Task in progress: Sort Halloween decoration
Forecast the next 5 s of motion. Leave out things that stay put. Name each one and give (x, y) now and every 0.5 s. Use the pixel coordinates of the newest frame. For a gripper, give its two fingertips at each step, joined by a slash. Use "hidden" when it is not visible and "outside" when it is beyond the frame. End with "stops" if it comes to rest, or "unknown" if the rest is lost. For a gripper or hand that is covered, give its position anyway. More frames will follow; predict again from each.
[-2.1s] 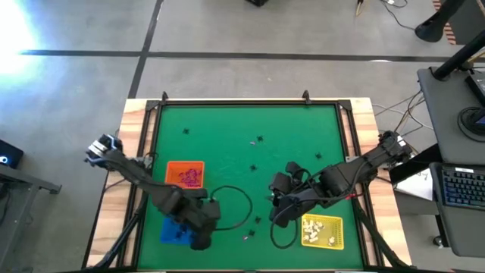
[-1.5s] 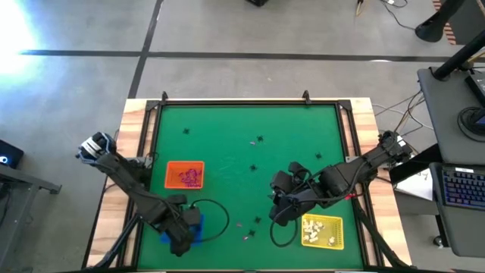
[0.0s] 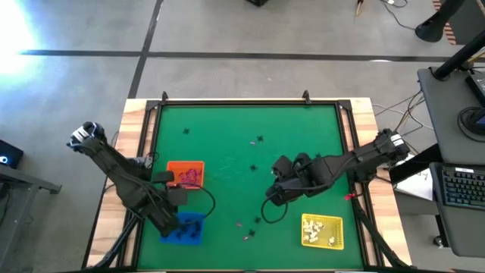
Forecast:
robot's left gripper: (179, 198)/(179, 203) (172, 188)/(172, 193) (173, 180)/(174, 185) (169, 174)/(170, 179) (168, 169)/(170, 173) stops
robot's right gripper: (276, 179)/(279, 175) (273, 170)/(281, 165) (282, 165)/(289, 159) (300, 172)/(307, 167) (269, 169)/(274, 164) (255, 168)/(260, 161) (252, 171)/(257, 165) (252, 169)/(255, 165) (252, 164)/(252, 164) (244, 167)/(244, 167) (223, 183)/(223, 183)

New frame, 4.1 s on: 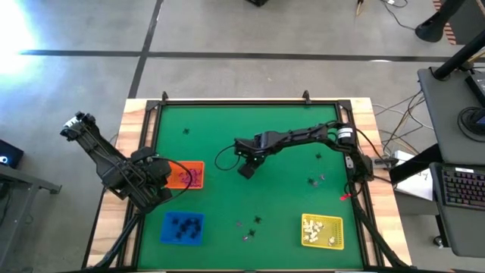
robot's right gripper: (252, 163)/(252, 163) (240, 171)/(241, 171) (218, 186)/(218, 186) (205, 199)/(205, 199) (198, 215)/(198, 215) (194, 231)/(194, 231) (191, 229)/(192, 228) (207, 226)/(210, 221) (229, 221)/(232, 216) (237, 225)/(240, 219) (239, 224)/(242, 218)

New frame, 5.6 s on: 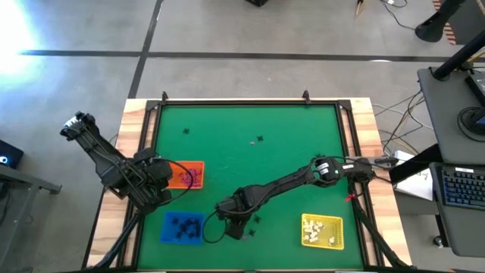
robot's left gripper: (171, 172)/(173, 176) (171, 172)/(173, 176) (170, 173)/(172, 178) (170, 174)/(172, 178) (171, 174)/(172, 178) (172, 175)/(173, 179) (173, 172)/(175, 177) (171, 147)/(176, 153) (173, 131)/(178, 136) (179, 129)/(185, 134) (180, 129)/(185, 134)
robot's right gripper: (240, 221)/(241, 218) (239, 218)/(239, 218) (225, 214)/(225, 213) (203, 191)/(203, 191) (193, 173)/(193, 173) (193, 169)/(193, 169) (196, 176)/(199, 172) (228, 165)/(230, 160) (264, 146)/(267, 140) (288, 146)/(292, 141) (310, 148)/(315, 145)

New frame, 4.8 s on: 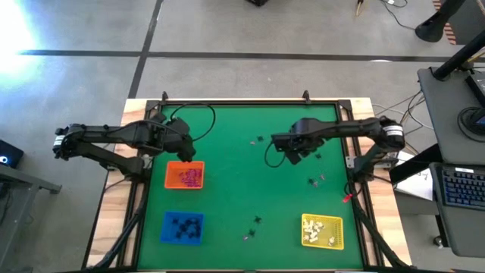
robot's right gripper: (308, 148)/(313, 144) (318, 152)/(323, 150) (316, 154)/(321, 153) (316, 159)/(320, 158) (313, 156)/(313, 156) (288, 152)/(288, 151) (256, 173)/(256, 173) (222, 196)/(222, 196) (204, 216)/(204, 216) (194, 222)/(194, 222) (190, 221)/(191, 219)

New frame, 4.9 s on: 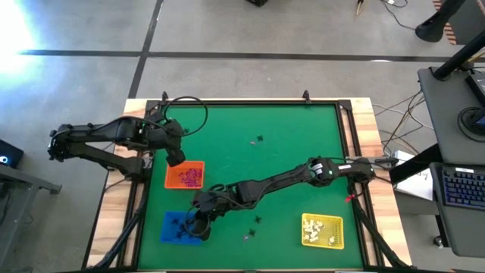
robot's right gripper: (190, 221)/(190, 220) (197, 219)/(200, 214) (238, 219)/(240, 213) (254, 222)/(256, 215) (258, 224)/(260, 216) (258, 221)/(259, 218) (259, 221)/(261, 215) (251, 218)/(254, 211) (250, 215)/(253, 208) (248, 210)/(248, 210) (243, 213)/(243, 213)

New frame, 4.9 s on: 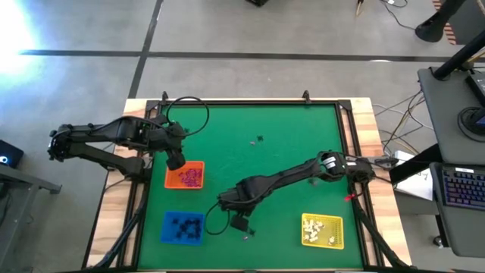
robot's left gripper: (180, 139)/(183, 146) (180, 139)/(183, 146) (181, 142)/(183, 149) (181, 142)/(183, 149) (181, 142)/(183, 149) (181, 142)/(183, 149) (177, 144)/(180, 151) (178, 144)/(181, 151) (179, 140)/(181, 147) (178, 135)/(182, 144) (176, 123)/(181, 132)
robot's right gripper: (245, 210)/(245, 210) (246, 230)/(247, 226) (242, 233)/(245, 225) (245, 232)/(248, 224) (247, 227)/(248, 226) (247, 226)/(247, 226) (216, 228)/(217, 228) (193, 225)/(193, 225) (191, 226)/(191, 225) (200, 211)/(202, 206) (232, 168)/(233, 162)

